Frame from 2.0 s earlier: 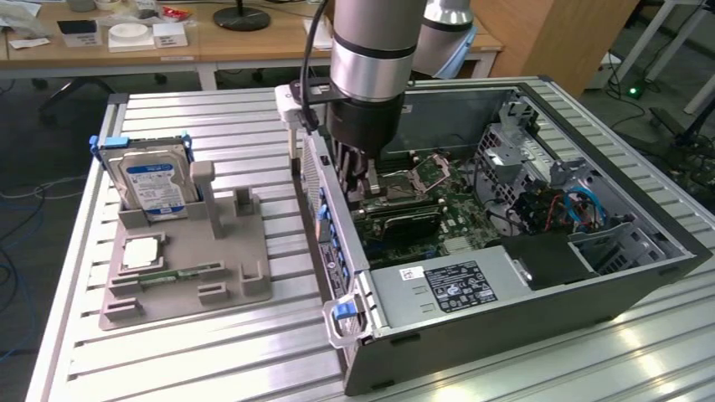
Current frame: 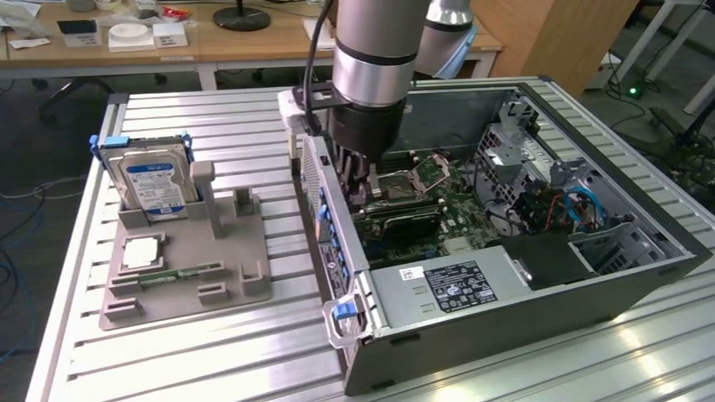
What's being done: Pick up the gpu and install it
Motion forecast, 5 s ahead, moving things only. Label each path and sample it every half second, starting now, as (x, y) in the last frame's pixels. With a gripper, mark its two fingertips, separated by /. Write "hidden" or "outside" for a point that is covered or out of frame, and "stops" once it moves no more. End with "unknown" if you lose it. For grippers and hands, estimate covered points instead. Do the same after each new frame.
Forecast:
gripper: (349, 211)/(349, 211) (357, 209)/(357, 210) (366, 208)/(366, 208) (375, 207)/(375, 208) (383, 206)/(383, 207) (391, 206)/(391, 206) (392, 208)/(392, 209) (391, 213)/(392, 213) (391, 217)/(391, 217) stops

